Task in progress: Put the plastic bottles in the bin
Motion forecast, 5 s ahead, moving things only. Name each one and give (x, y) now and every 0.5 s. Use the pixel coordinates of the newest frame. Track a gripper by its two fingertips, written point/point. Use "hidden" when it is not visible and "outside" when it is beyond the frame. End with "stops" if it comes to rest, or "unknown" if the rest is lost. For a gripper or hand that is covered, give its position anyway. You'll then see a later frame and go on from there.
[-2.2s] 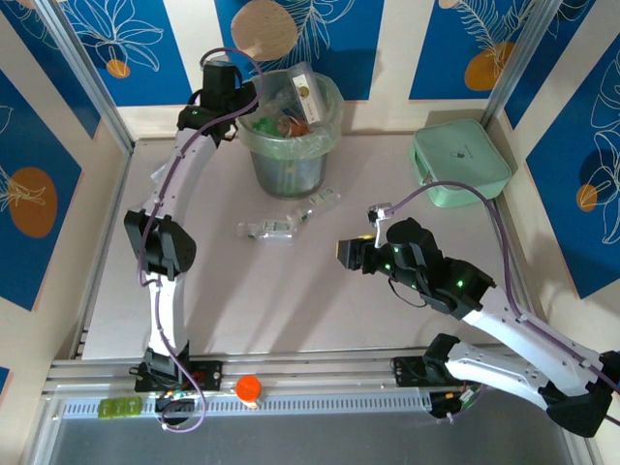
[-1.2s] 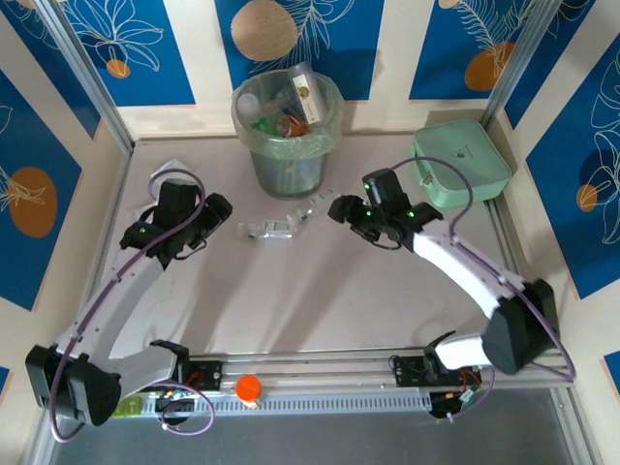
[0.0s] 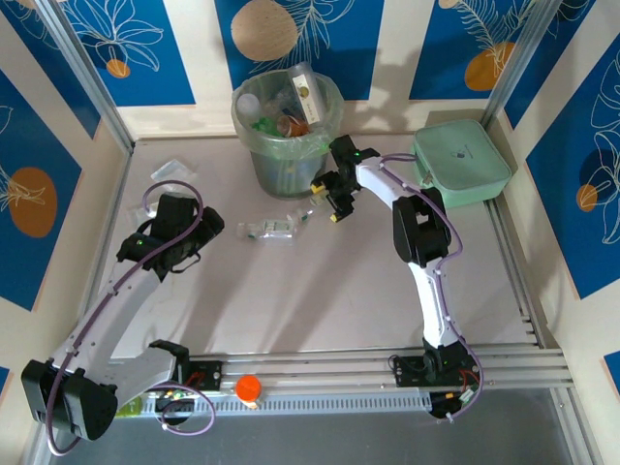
clear plastic bottle with green neck band: (315, 204) (325, 206) (340, 207) (350, 226) (353, 239) (346, 241) (333, 220) (310, 156) (290, 101) stops
robot's left gripper: (189, 241)/(213, 221) (191, 240)/(215, 221) (222, 223)/(249, 217) (292, 220)/(317, 229) (333, 241)/(351, 253) (344, 239)/(358, 247) (345, 234)/(357, 241) (314, 132)/(332, 131) (281, 98)/(297, 87) (278, 107)/(297, 90) (278, 105)/(299, 87)
robot's right gripper: (319, 195)/(334, 216) (330, 200)/(339, 215) (354, 191)/(364, 208) (362, 207)/(375, 220) (357, 220)/(369, 231) (347, 220)/(359, 231) (347, 214)/(366, 233) (390, 186)/(408, 204) (378, 213)/(397, 230) stops

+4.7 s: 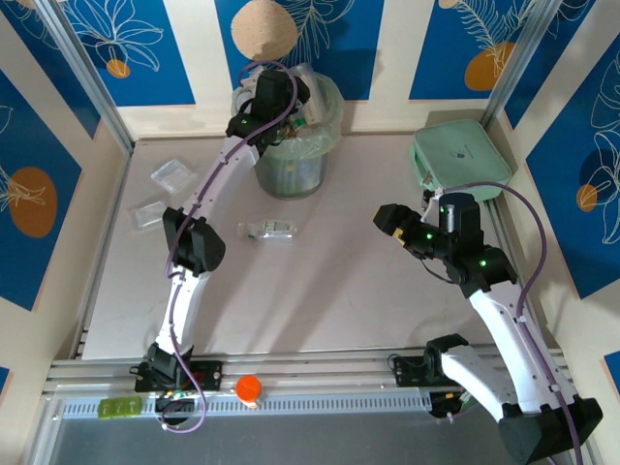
clear plastic bottle with white label: (268, 230) (268, 230) (268, 230) (268, 230) (269, 230) (269, 230) (269, 230) (267, 209) (262, 175) (258, 141) (276, 128)
robot's left gripper: (277, 107)/(297, 88) (276, 101)/(299, 84) (248, 113)/(274, 97) (223, 210)/(244, 182) (247, 246)/(261, 216) (263, 237)/(275, 207) (267, 241)/(278, 216) (267, 239)/(274, 223) (256, 226)/(265, 209) (250, 150)/(264, 133) (294, 111)/(307, 94)
robot's right gripper: (377, 216)/(398, 231) (377, 215)/(398, 229) (366, 224)/(388, 231) (343, 239)/(367, 239) (364, 232)/(390, 238) (367, 233)/(394, 236) (382, 232)/(411, 236) (383, 233)/(411, 237) (381, 237)/(410, 240) stops

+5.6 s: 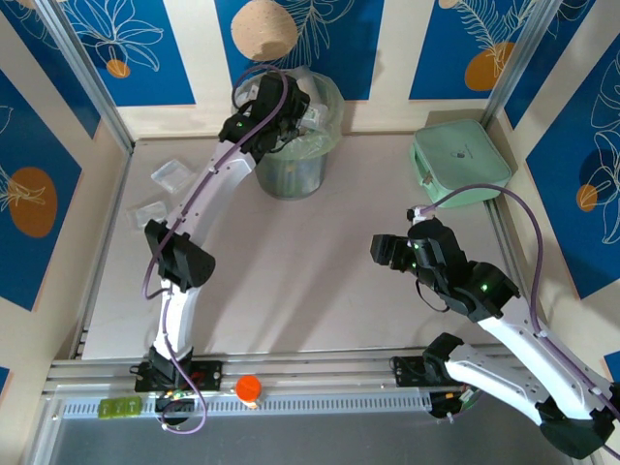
clear plastic bottle with white label: (297, 112) (277, 114) (277, 117) (278, 117) (282, 118) stops
robot's left gripper: (290, 121)/(299, 101) (273, 124)/(282, 97) (267, 124)/(279, 96) (263, 101)/(273, 87) (273, 111)/(283, 102) (268, 107)/(288, 96) (264, 142)/(298, 155) (200, 213)/(238, 223) (170, 237)/(205, 237) (180, 220)/(214, 221) (188, 220)/(221, 223)
robot's right gripper: (379, 239)/(408, 241) (379, 240)/(408, 241) (379, 240)/(407, 241) (378, 240)/(406, 241) (376, 241)/(405, 241) (371, 233)/(407, 232) (357, 228)/(393, 208) (361, 228)/(396, 208) (402, 236)/(436, 234) (403, 224)/(433, 227) (387, 215)/(418, 212)

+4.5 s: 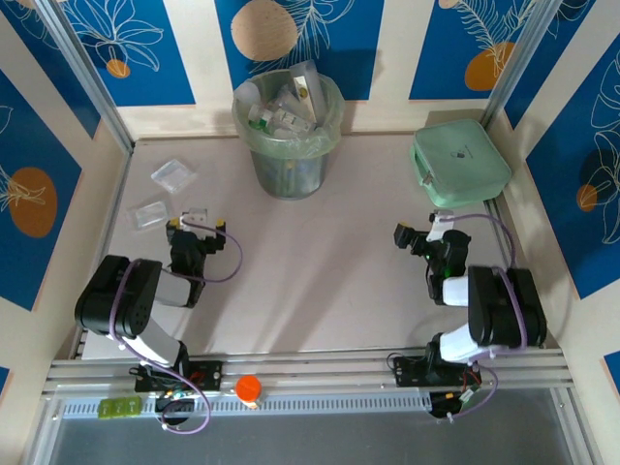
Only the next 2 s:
robot's right gripper: (403, 224)/(434, 226) (387, 214)/(418, 211) stops

